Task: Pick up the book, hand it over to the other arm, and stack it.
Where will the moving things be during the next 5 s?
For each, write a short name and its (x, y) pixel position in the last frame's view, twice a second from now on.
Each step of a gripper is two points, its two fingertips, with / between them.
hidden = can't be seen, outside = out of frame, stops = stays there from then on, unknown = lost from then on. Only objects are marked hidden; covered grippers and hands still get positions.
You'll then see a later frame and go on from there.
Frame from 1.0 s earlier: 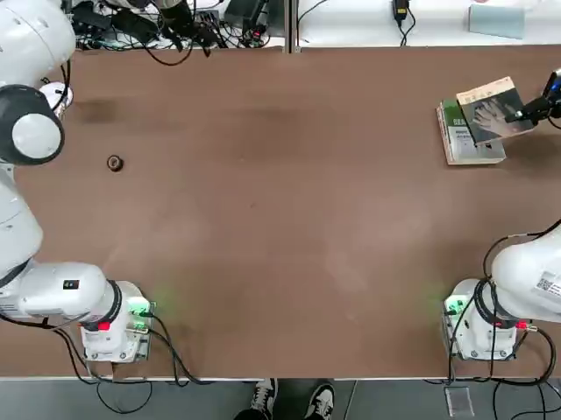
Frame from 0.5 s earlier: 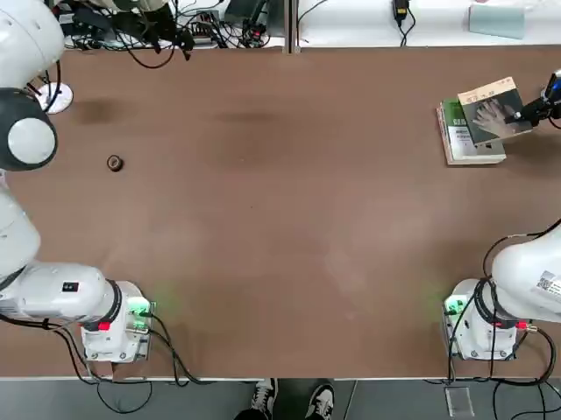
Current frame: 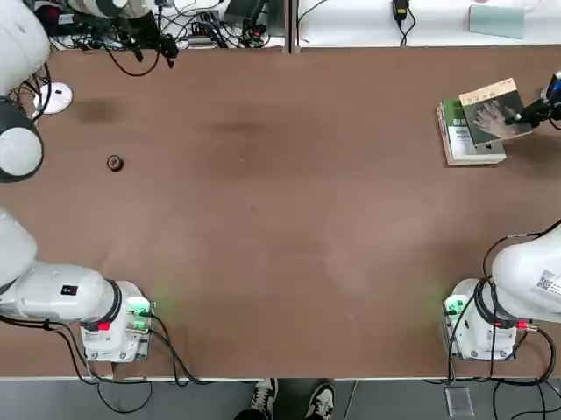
dark book with hand cover: (495, 112) (494, 115) (491, 118) (486, 118) (481, 117) (479, 119) (478, 120) stops
left gripper: (140, 61)/(171, 68) (120, 72)/(152, 79) (103, 74)/(137, 81) (84, 72)/(120, 78) (65, 69)/(102, 74) stops
right gripper: (505, 122)/(508, 126) (502, 125)/(506, 129) (500, 128)/(503, 132) (494, 128)/(498, 132) (489, 128)/(493, 132) (488, 127)/(492, 132) (490, 127)/(493, 132) (494, 124)/(494, 134) (502, 121)/(499, 135) (511, 120)/(511, 134) (515, 110)/(518, 124)

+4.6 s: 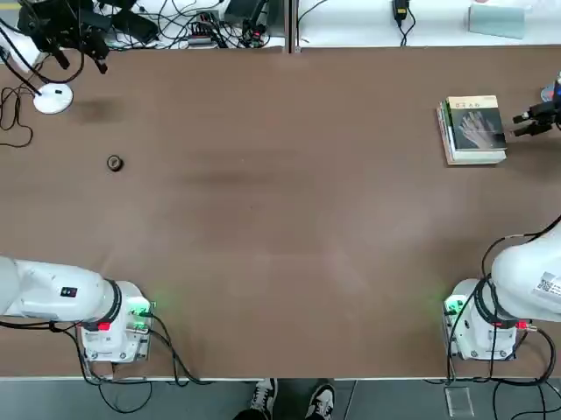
left gripper: (66, 69)/(103, 73) (66, 68)/(103, 72) (66, 67)/(103, 71) (64, 63)/(102, 68) (63, 60)/(101, 64) (61, 56)/(99, 60) (60, 55)/(99, 59) (60, 54)/(99, 58) (60, 52)/(98, 56) stops
right gripper: (513, 120)/(513, 134) (515, 107)/(520, 121) (518, 94)/(526, 108) (506, 83)/(520, 97) (490, 73)/(510, 85) (475, 62)/(501, 73) (472, 54)/(502, 63) (486, 47)/(519, 53) (497, 38)/(533, 42) (496, 31)/(535, 34) (496, 25)/(536, 27)

